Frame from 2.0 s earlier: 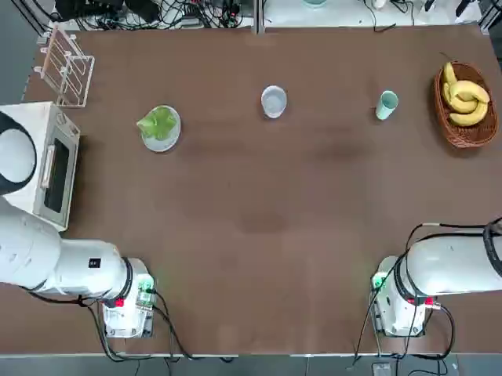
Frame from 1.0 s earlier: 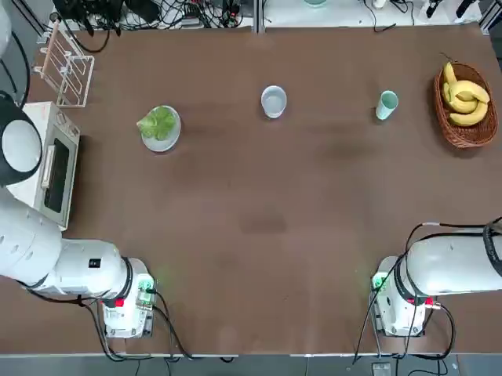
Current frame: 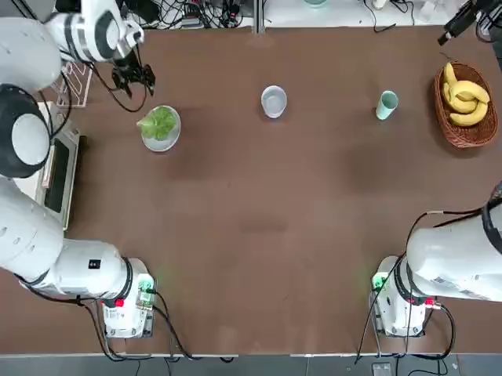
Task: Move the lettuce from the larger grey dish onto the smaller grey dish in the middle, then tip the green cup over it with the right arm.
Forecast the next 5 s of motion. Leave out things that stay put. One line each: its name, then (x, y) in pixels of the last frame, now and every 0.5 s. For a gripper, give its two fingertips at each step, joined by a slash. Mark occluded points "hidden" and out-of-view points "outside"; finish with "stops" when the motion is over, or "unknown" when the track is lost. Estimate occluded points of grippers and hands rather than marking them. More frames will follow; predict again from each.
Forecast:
green lettuce leaf: (158, 124) (158, 124) (158, 124) (160, 118) (166, 103) (172, 89) (193, 84) (225, 86) (256, 88) (265, 91) (268, 94)
left gripper: (130, 98)/(152, 95) (141, 116)/(161, 112) (146, 122)/(164, 117) (152, 116)/(166, 112) (158, 100)/(168, 97) (164, 84)/(170, 82) (185, 79)/(190, 78) (216, 82)/(221, 80) (247, 85)/(253, 83) (255, 88)/(261, 86) (258, 92)/(264, 90)
right gripper: (440, 43)/(447, 33) (436, 67)/(436, 50) (428, 84)/(425, 64) (422, 95)/(418, 74) (418, 98)/(415, 76) (413, 100)/(411, 78) (410, 101)/(409, 78) (408, 101)/(407, 78) (405, 101)/(406, 78) (403, 103)/(403, 80) (400, 106)/(399, 83)

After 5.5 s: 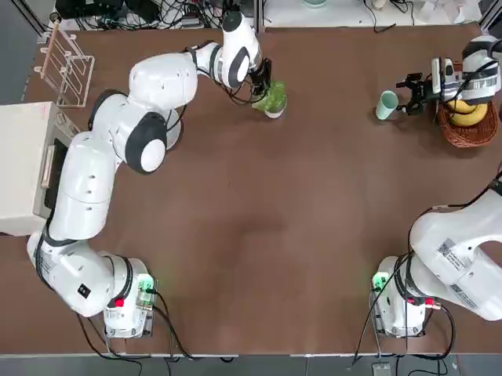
green cup: (387, 105) (387, 105) (387, 105) (386, 105) (385, 103) (384, 102) (383, 101) (377, 95) (361, 81) (343, 69) (324, 66)
left gripper: (260, 96)/(267, 93) (255, 90)/(271, 71) (238, 62)/(254, 40) (189, 35)/(204, 22) (148, 25)/(168, 18) (122, 23)/(143, 19) (105, 26)/(127, 23) (97, 27)/(120, 25) stops
right gripper: (397, 109)/(396, 85) (396, 113)/(394, 90) (394, 114)/(392, 91) (391, 114)/(389, 91) (388, 114)/(387, 91) (385, 113)/(385, 91) (382, 112)/(383, 92) (375, 105)/(377, 87) (359, 91)/(361, 73) (341, 80)/(343, 62) (324, 76)/(324, 59)

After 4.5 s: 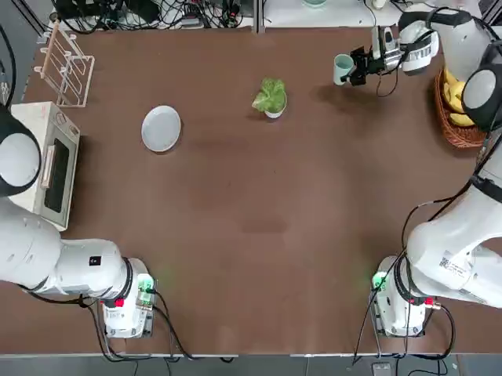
green cup: (343, 69) (324, 66) (310, 65) (302, 68) (302, 77) (298, 81) (294, 86) (290, 90) (288, 89) stops
right gripper: (341, 80)/(343, 62) (324, 76)/(324, 59) (309, 75)/(310, 58) (301, 78)/(302, 62) (300, 85)/(300, 70) (296, 89)/(297, 74) (293, 93)/(293, 78) (289, 96)/(289, 82) (287, 94)/(287, 81) (285, 92)/(287, 80) (283, 91)/(287, 81)

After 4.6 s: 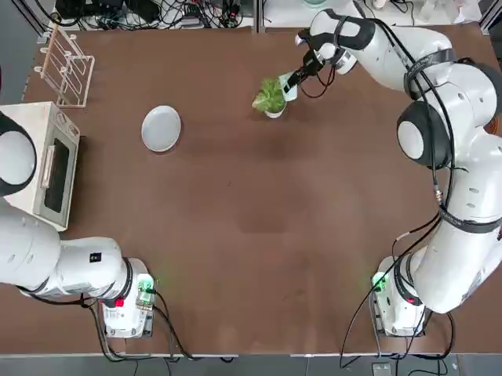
green cup: (287, 87) (286, 89) (285, 90) (285, 89) (285, 87) (284, 88) (284, 90) (283, 91) (283, 93) stops
right gripper: (285, 91)/(287, 80) (283, 92)/(287, 82) (281, 92)/(288, 84) (280, 90)/(289, 84) (280, 87)/(290, 85) (279, 88)/(290, 86) (278, 90)/(289, 89) (278, 92)/(289, 91) (277, 93)/(289, 93) (277, 93)/(289, 94) (276, 95)/(289, 98)

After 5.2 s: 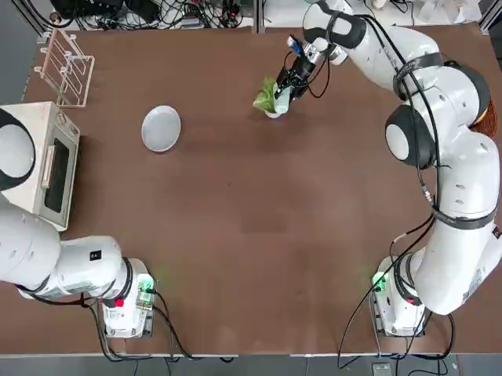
green cup: (282, 98) (281, 100) (281, 101) (279, 99) (284, 98) (300, 97) (322, 99) (349, 107) (361, 114) (370, 120) (379, 126)
right gripper: (275, 96)/(289, 99) (274, 97)/(289, 102) (273, 97)/(288, 104) (272, 94)/(287, 102) (278, 94)/(292, 101) (298, 98)/(304, 94) (324, 104)/(321, 92) (353, 116)/(347, 100) (366, 124)/(359, 107) (373, 131)/(367, 113) (381, 137)/(375, 119)

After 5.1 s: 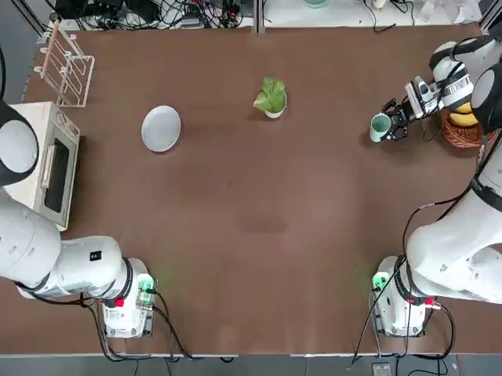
right gripper: (383, 139)/(376, 120) (386, 141)/(379, 116) (393, 138)/(385, 112) (406, 119)/(399, 95) (404, 90)/(403, 69) (402, 60)/(401, 45) (416, 31)/(400, 24) (432, 10)/(409, 6) outside outside outside

